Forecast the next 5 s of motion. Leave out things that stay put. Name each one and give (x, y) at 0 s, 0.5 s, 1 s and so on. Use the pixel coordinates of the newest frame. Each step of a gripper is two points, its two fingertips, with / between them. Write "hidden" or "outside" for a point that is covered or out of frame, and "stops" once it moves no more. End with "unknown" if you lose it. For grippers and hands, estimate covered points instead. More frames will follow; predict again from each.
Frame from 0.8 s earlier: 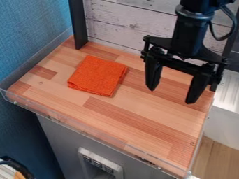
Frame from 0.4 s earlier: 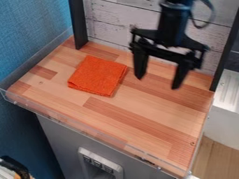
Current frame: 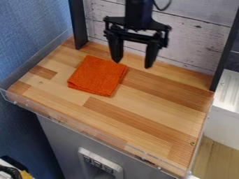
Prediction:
folded orange cloth: (98, 76) (98, 76) (98, 76) (98, 76) (98, 76) (98, 76) (98, 76) (97, 76) (97, 78) (95, 81) (93, 84)
black robot gripper: (117, 62)/(147, 68) (101, 53)/(128, 57) (90, 46)/(115, 49) (88, 45)/(110, 48) (97, 52)/(103, 53) (100, 63)/(104, 63) (101, 71)/(105, 71) (102, 76)/(105, 76) (101, 77)/(104, 78) (100, 80)/(103, 81) (99, 83)/(102, 84)

